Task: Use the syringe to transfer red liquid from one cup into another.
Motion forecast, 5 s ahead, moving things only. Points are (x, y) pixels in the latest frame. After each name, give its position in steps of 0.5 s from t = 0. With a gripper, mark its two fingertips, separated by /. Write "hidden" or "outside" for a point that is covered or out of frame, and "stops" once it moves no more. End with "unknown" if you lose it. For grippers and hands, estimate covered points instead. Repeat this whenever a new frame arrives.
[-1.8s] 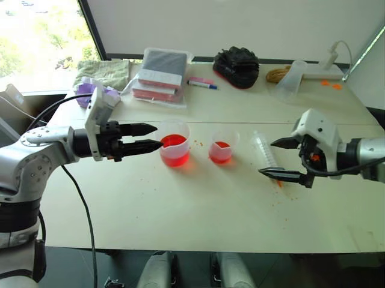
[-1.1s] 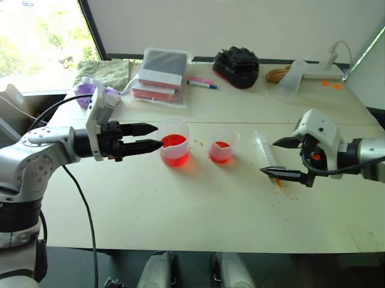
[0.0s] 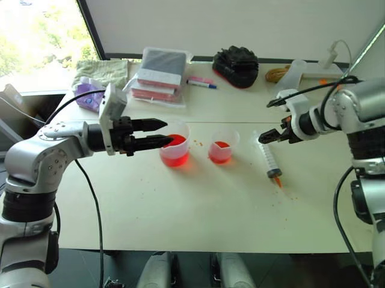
clear syringe with orange tip: (266, 156) (266, 156) (265, 155) (271, 126) (239, 60) (193, 64) (171, 107) (169, 117) (168, 120) (168, 122) (168, 124)
left gripper: (167, 124)/(174, 139) (167, 124)/(174, 139) (166, 125)/(173, 140) (164, 104)/(171, 116) (153, 77)/(162, 90) (145, 68)/(154, 81) (146, 66)/(156, 80) (153, 81)/(161, 96) (159, 98)/(166, 113) (164, 99)/(169, 110) (168, 100)/(173, 107)
right gripper: (272, 130)/(259, 141) (268, 136)/(256, 148) (265, 142)/(254, 155) (269, 121)/(261, 129) (242, 58)/(225, 63) (199, 62)/(179, 67) (177, 103)/(160, 110) (174, 113)/(159, 120) (173, 116)/(158, 123) (174, 117)/(158, 125) (174, 118)/(158, 127)

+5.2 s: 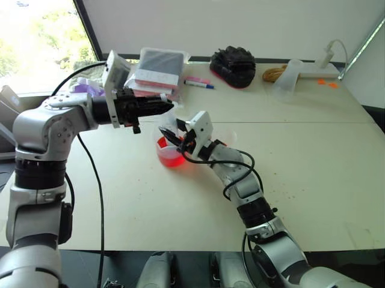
clear syringe with orange tip: (168, 124) (169, 122) (170, 120) (170, 120) (170, 121) (168, 121) (168, 121) (165, 120) (177, 81) (229, 58) (231, 77)
left gripper: (170, 101)/(174, 106) (171, 98)/(175, 102) (173, 94)/(177, 97) (174, 92)/(178, 96) (173, 89)/(177, 93) (172, 89)/(176, 93) (164, 91)/(173, 104) (124, 92)/(135, 106) (126, 89)/(137, 101) (156, 82)/(165, 95) (186, 69)/(196, 80)
right gripper: (174, 119)/(158, 127) (175, 117)/(159, 126) (176, 115)/(160, 124) (176, 117)/(160, 125) (176, 119)/(159, 126) (174, 120)/(158, 127) (173, 121)/(157, 128) (171, 119)/(156, 128) (183, 84)/(163, 91) (232, 60)/(212, 65) (235, 80)/(215, 85)

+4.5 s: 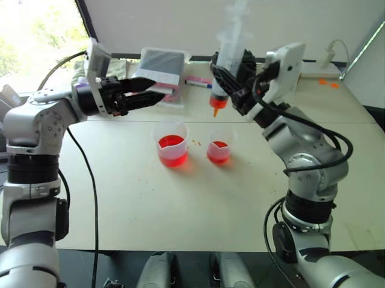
clear syringe with orange tip: (229, 58) (231, 77) (233, 97) (232, 103) (232, 104) (227, 106) (225, 108) (226, 108) (231, 107) (239, 99) (256, 82)
left gripper: (156, 82)/(165, 95) (186, 69)/(196, 80) (216, 55)/(226, 66) (232, 53)/(238, 66) (239, 60)/(241, 70) (234, 68)/(237, 74) (232, 71)/(235, 77) (232, 74)/(235, 80) (232, 75)/(236, 83) (231, 82)/(239, 95) (210, 97)/(217, 109)
right gripper: (232, 60)/(212, 65) (235, 80)/(215, 85) (239, 100)/(219, 105) (238, 106)/(218, 110) (238, 107)/(219, 112) (233, 108)/(215, 113) (232, 107)/(213, 111) (233, 106)/(214, 110) (238, 104)/(218, 108) (246, 98)/(226, 103) (262, 80)/(243, 85)

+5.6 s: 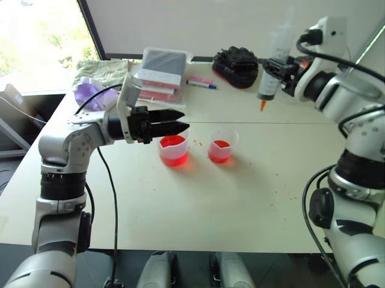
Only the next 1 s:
clear syringe with orange tip: (276, 61) (272, 108) (268, 148)
left gripper: (185, 115)/(189, 125) (179, 119)/(185, 133) (171, 124)/(177, 139)
right gripper: (281, 59)/(263, 63) (271, 102)/(261, 111) (265, 136)/(259, 149)

